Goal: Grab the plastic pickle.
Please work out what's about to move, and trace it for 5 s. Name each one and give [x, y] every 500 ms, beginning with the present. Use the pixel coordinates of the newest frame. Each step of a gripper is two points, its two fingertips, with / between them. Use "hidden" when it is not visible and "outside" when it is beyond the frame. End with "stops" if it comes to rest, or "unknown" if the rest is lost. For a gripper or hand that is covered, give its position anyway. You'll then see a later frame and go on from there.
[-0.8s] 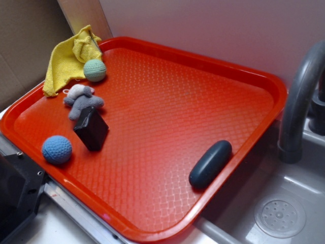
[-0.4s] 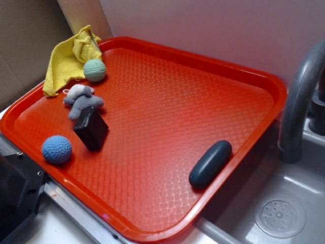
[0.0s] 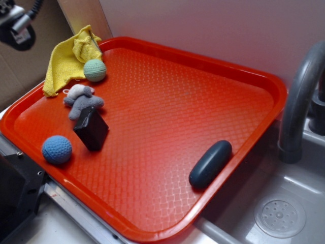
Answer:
dark green plastic pickle: [211, 164] [211, 164] [211, 164] [211, 164] [211, 164] [202, 157] [199, 155] [201, 145] [199, 134] [196, 138] [196, 138]
robot's right gripper: [3, 25]/[29, 39] [4, 25]/[30, 39] [66, 37]/[94, 46] [136, 89]/[162, 102] [179, 119]/[206, 148] [196, 135]/[225, 166] [186, 139]/[214, 169] [173, 136]/[201, 159] [178, 130]/[192, 151] [161, 103]/[171, 140] [174, 101]/[183, 134]

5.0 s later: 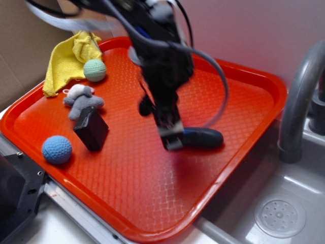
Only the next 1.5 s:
dark green plastic pickle: [196, 138] [188, 129] [151, 82] [114, 35]
robot's right gripper: [174, 101]/[183, 134] [194, 126]/[197, 159] [187, 124]/[193, 146] [117, 41]/[129, 52]

